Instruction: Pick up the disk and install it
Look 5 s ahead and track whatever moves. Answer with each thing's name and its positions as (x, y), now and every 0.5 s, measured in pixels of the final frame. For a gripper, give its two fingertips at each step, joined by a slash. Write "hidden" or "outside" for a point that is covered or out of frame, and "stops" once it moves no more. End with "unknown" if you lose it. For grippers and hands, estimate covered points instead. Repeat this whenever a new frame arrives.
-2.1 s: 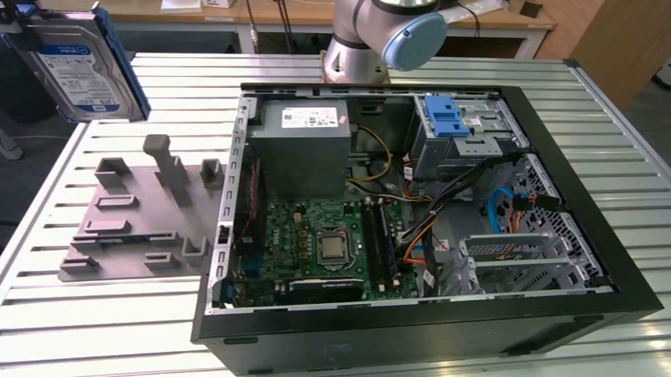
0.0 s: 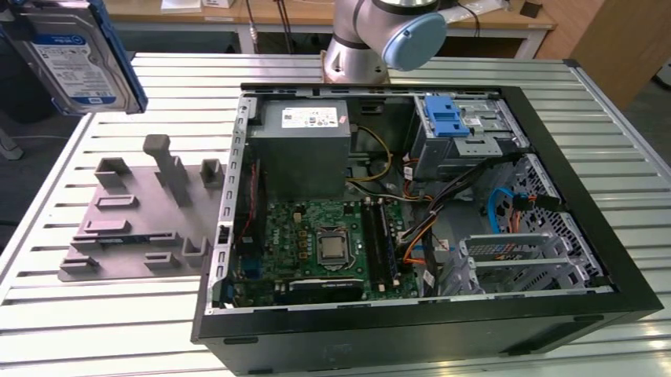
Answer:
hard disk in blue caddy: (72, 59) (71, 56) (69, 54) (68, 51) (64, 46) (61, 41) (57, 37) (53, 38) (49, 44) (47, 48) (59, 50)
gripper: (39, 30)/(29, 43) (38, 27)/(27, 40) (36, 24)/(25, 37) (34, 21)/(23, 34) (32, 18)/(21, 31) (26, 9)/(15, 22) (21, 1)/(9, 14) (16, 5)/(4, 18) (9, 12)/outside (10, 17)/outside (22, 18)/(9, 32)

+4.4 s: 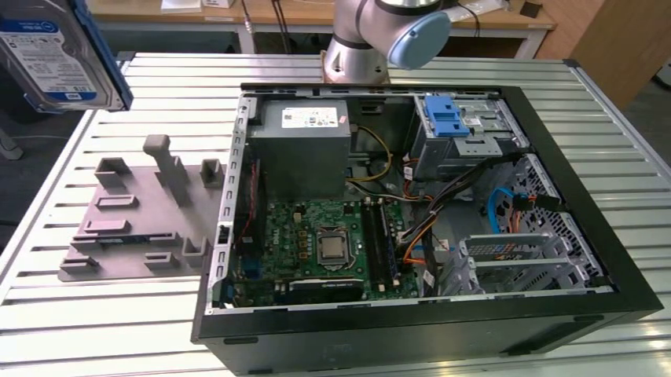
hard disk in blue caddy: (45, 48) (56, 50) (65, 50) (71, 51) (77, 52) (84, 53) (92, 54) (96, 56) (100, 57) (104, 59) (108, 60)
gripper: (7, 16)/outside (20, 18)/(7, 32) (29, 19)/(16, 33) (35, 19)/(23, 33) (41, 20)/(29, 34) (49, 20)/(37, 35) (57, 21)/(45, 35) (63, 22)/(52, 36) (69, 22)/(58, 36) (73, 23)/(63, 37) (73, 26)/(62, 40)

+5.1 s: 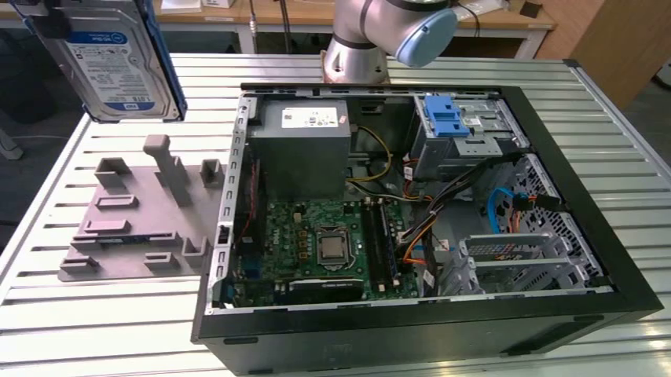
hard disk in blue caddy: (109, 61) (108, 58) (106, 56) (105, 56) (119, 59) (136, 63) (150, 65) (165, 67) (179, 68) (191, 70) (202, 72)
gripper: (72, 27)/(62, 41) (72, 28)/(61, 43) (68, 18)/(57, 33) (67, 22)/(55, 37) (77, 26)/(66, 41) (98, 28)/(88, 44) (115, 30)/(106, 46) (131, 32)/(123, 48) (145, 33)/(138, 49) (158, 35)/(152, 51) (171, 37)/(165, 54)

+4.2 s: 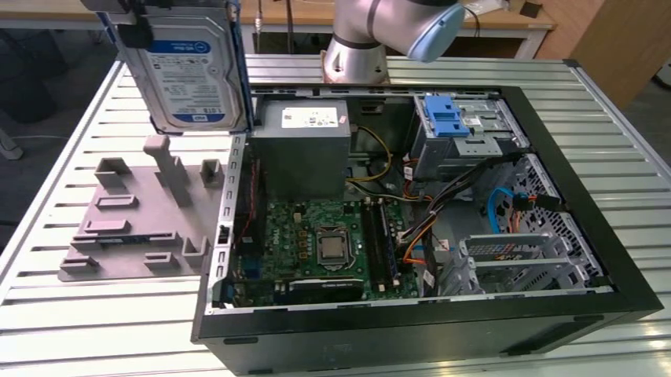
hard disk in blue caddy: (185, 69) (196, 71) (207, 73) (218, 75) (232, 78) (245, 81) (259, 84) (271, 86) (283, 88) (295, 89) (306, 91)
gripper: (151, 34)/(143, 50) (164, 36)/(157, 52) (176, 38)/(170, 55) (187, 41)/(182, 58) (190, 46)/(184, 64) (204, 50)/(199, 67) (226, 52)/(222, 69) (248, 53)/(246, 71) (267, 54)/(266, 72) (276, 55)/(275, 73) (281, 57)/(280, 75)

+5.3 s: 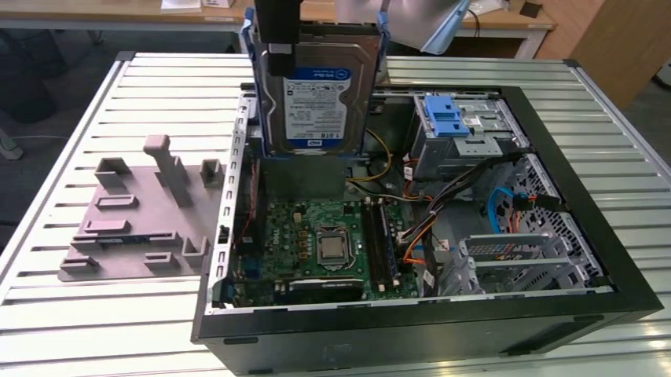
hard disk in blue caddy: (313, 92) (320, 94) (337, 95) (350, 97) (356, 99) (361, 104) (364, 110) (368, 116) (372, 121) (376, 124) (380, 127)
gripper: (283, 58)/(282, 76) (288, 60)/(288, 78) (308, 61)/(309, 79) (319, 62)/(321, 81) (324, 64)/(326, 83) (327, 67)/(329, 85) (331, 69)/(333, 88) (334, 74)/(336, 94) (337, 86)/(340, 106) (348, 92)/(351, 113) (352, 94)/(356, 115)

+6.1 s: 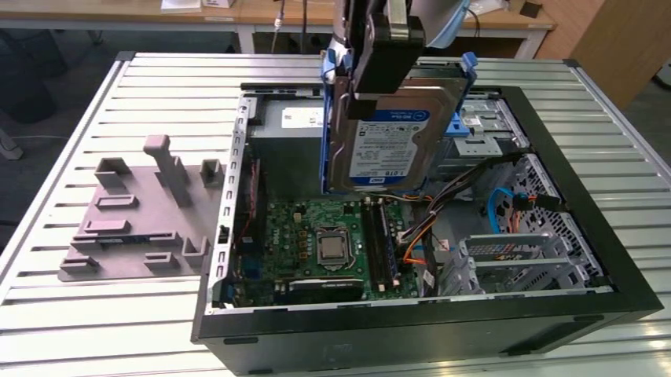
hard disk in blue caddy: (389, 133) (391, 136) (393, 140) (395, 143) (398, 146) (401, 149) (404, 152) (408, 156) (414, 160) (419, 165) (424, 169)
gripper: (354, 96)/(357, 117) (355, 100)/(359, 122) (357, 104)/(360, 126) (357, 106)/(361, 129) (358, 108)/(362, 131) (361, 110)/(365, 133) (365, 112)/(369, 135) (367, 120)/(371, 145) (372, 128)/(377, 154) (382, 130)/(388, 155) (385, 130)/(391, 156)

